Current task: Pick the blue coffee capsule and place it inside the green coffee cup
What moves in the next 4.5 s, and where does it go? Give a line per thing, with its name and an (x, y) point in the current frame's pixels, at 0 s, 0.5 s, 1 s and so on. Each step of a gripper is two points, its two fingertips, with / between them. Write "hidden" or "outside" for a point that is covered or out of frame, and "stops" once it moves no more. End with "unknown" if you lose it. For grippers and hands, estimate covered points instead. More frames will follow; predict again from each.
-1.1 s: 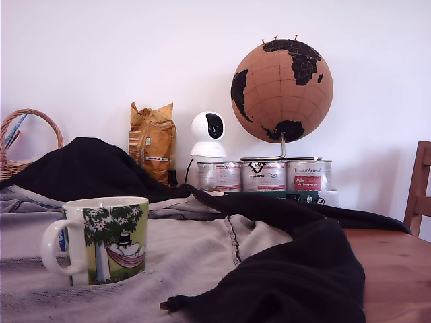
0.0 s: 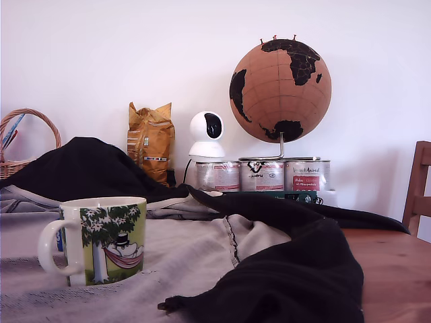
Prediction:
blue coffee capsule: (67, 235) (67, 235) (67, 235) (67, 235) (67, 235) hidden (102, 138) (115, 147) hidden hidden
gripper: outside outside outside/(33, 203) (46, 221)/(74, 222) (65, 231)/(86, 231) (80, 221)/(89, 220) (106, 141)/(111, 136) (119, 152)/(124, 143) (106, 165)/(111, 155) (110, 171)/(122, 152)

